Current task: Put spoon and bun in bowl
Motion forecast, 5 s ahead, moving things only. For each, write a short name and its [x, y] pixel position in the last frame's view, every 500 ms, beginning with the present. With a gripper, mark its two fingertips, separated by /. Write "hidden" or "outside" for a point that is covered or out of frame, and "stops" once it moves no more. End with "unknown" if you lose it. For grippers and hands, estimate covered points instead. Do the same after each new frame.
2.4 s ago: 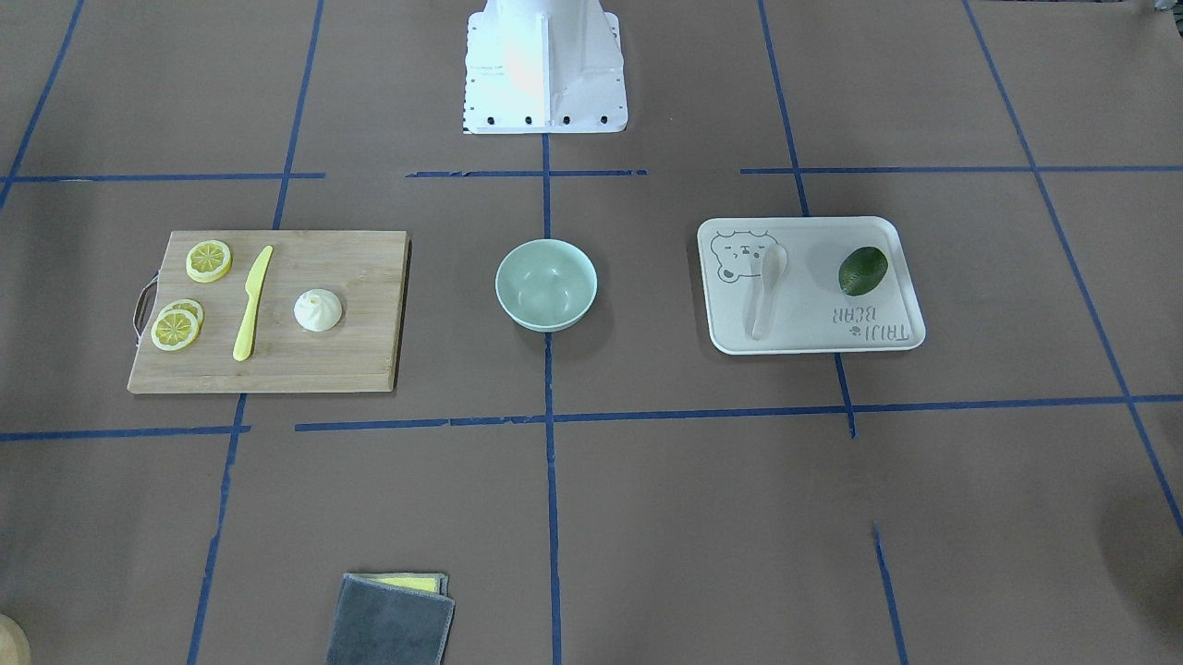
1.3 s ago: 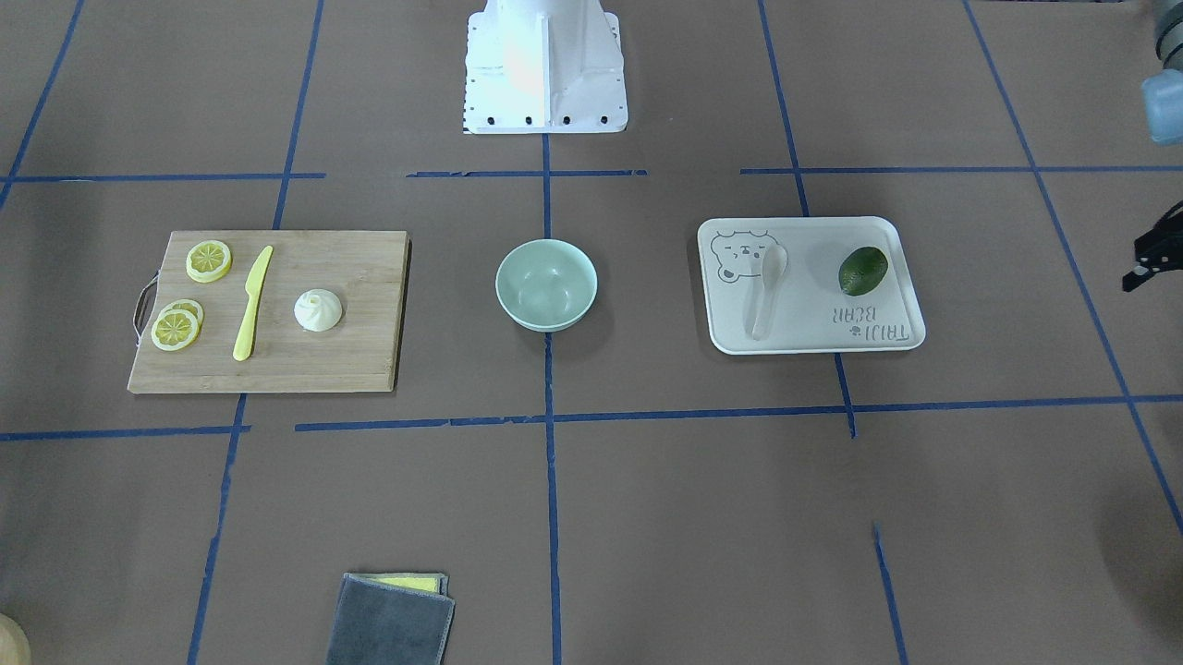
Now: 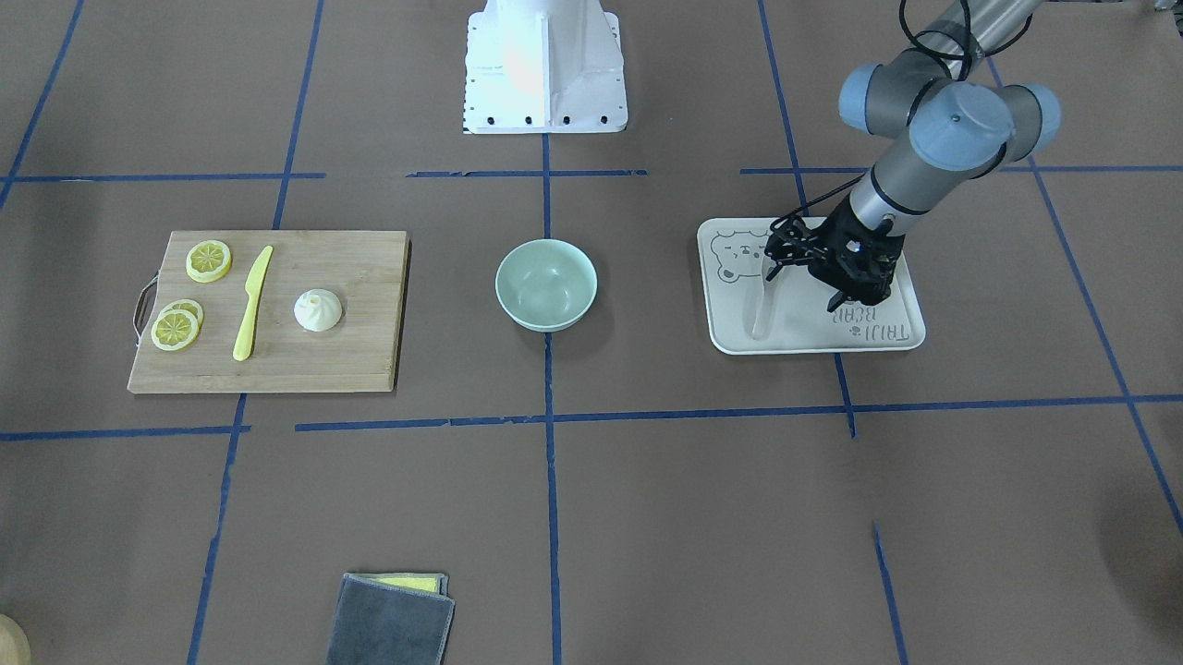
white spoon: [767, 288] [767, 288] [768, 290] [761, 291] [692, 285] [622, 280] [565, 278] [548, 287] [540, 295] [540, 302] [540, 307]
robot's left gripper: [799, 303]/[746, 277] [789, 310]/[744, 293] [785, 313]/[750, 300] [774, 310]/[762, 305] [753, 296]/[743, 293] [662, 294]/[651, 291] [557, 283]/[547, 280] [540, 288]/[528, 285] [541, 304]/[523, 299] [592, 319]/[549, 306] [730, 337]/[685, 321]
robot's right gripper: outside outside outside outside outside outside outside outside outside outside [158, 276]/[91, 286]

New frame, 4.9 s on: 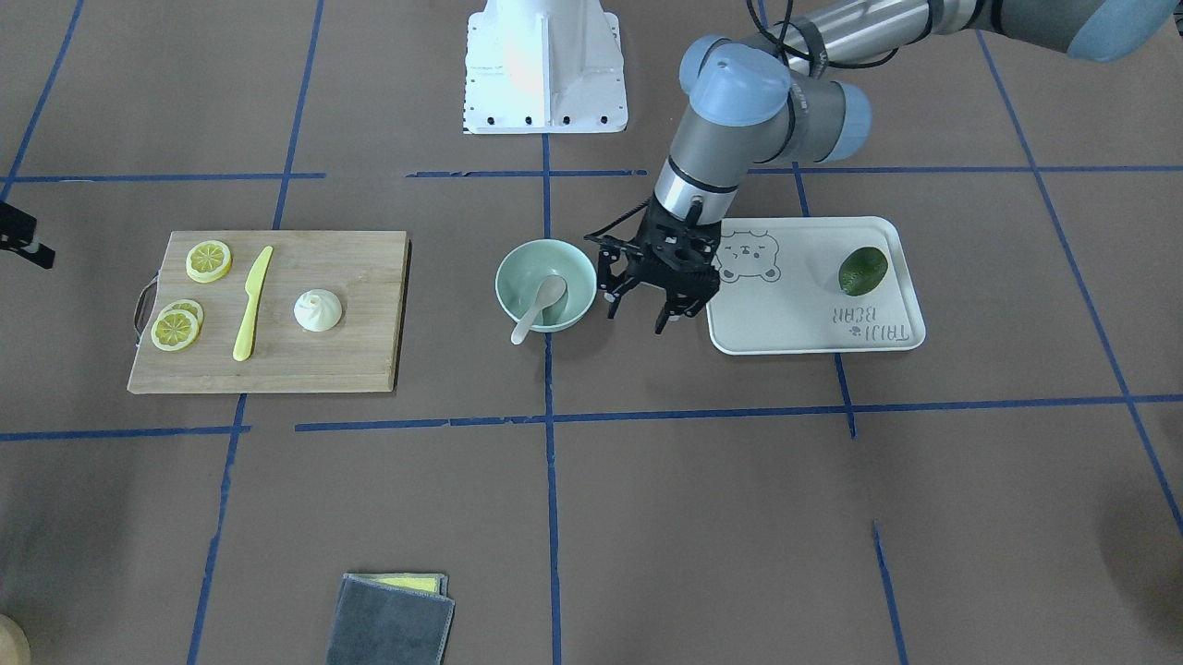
white round bun: [318, 310] [318, 310] [318, 310] [318, 310] [320, 310] [321, 310] [380, 300] [452, 288] [524, 276] [537, 273] [546, 272]
robot's left gripper: [705, 335]/[660, 320] [815, 334]/[767, 315] [836, 332]/[783, 311] [837, 332]/[782, 310] [838, 332]/[782, 310] [838, 333]/[783, 310] [843, 329]/[787, 307] [863, 307]/[807, 285] [870, 304]/[812, 281] [871, 305]/[813, 283] [912, 323]/[853, 298]
robot's right gripper: [121, 271]/[53, 283] [270, 290]/[207, 294] [329, 300]/[267, 303] [348, 305]/[287, 308] [346, 309]/[297, 311] [339, 309]/[314, 311] [363, 304]/[343, 306] [459, 294]/[437, 293] [546, 275]/[520, 273] [568, 276]/[512, 272] [478, 269]/[418, 263]

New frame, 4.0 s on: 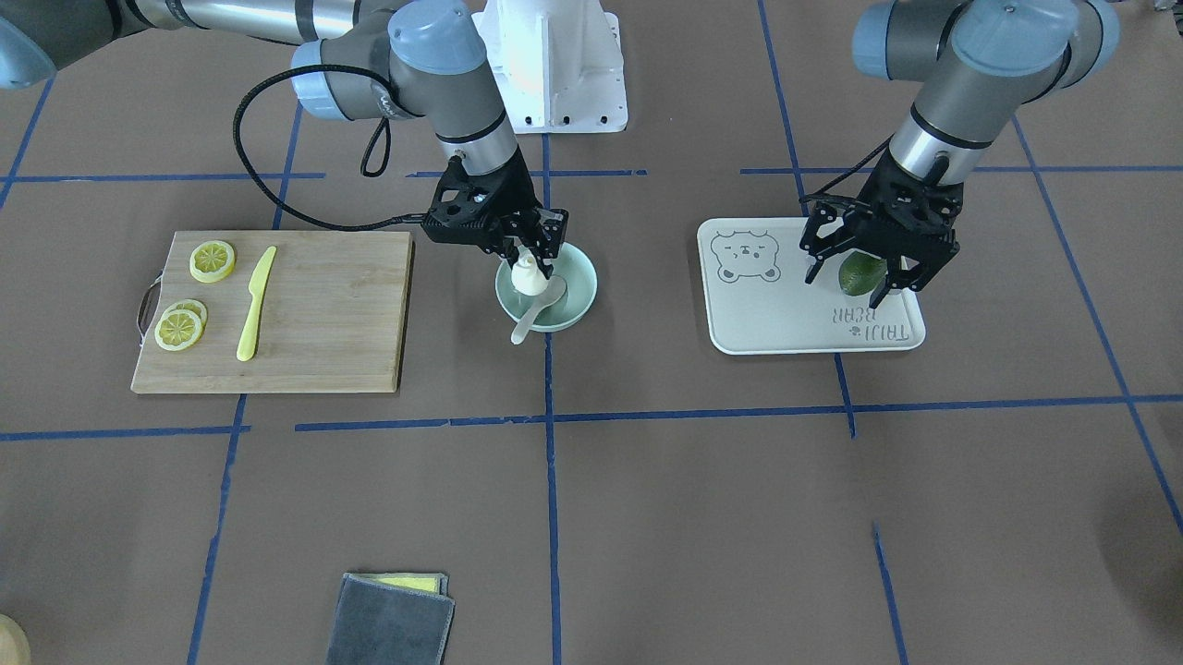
white round bun: [529, 275] [538, 273] [547, 271] stops
robot's left gripper: [870, 304]/[812, 281] [871, 306]/[813, 283] [921, 325]/[861, 300] [1095, 352]/[1028, 322] outside/[1140, 290] outside/[1179, 283] outside/[1181, 267] outside outside outside outside
robot's right gripper: [548, 276]/[522, 274] [568, 275]/[511, 271] [466, 271]/[406, 264] [245, 285]/[177, 284] outside outside outside stops

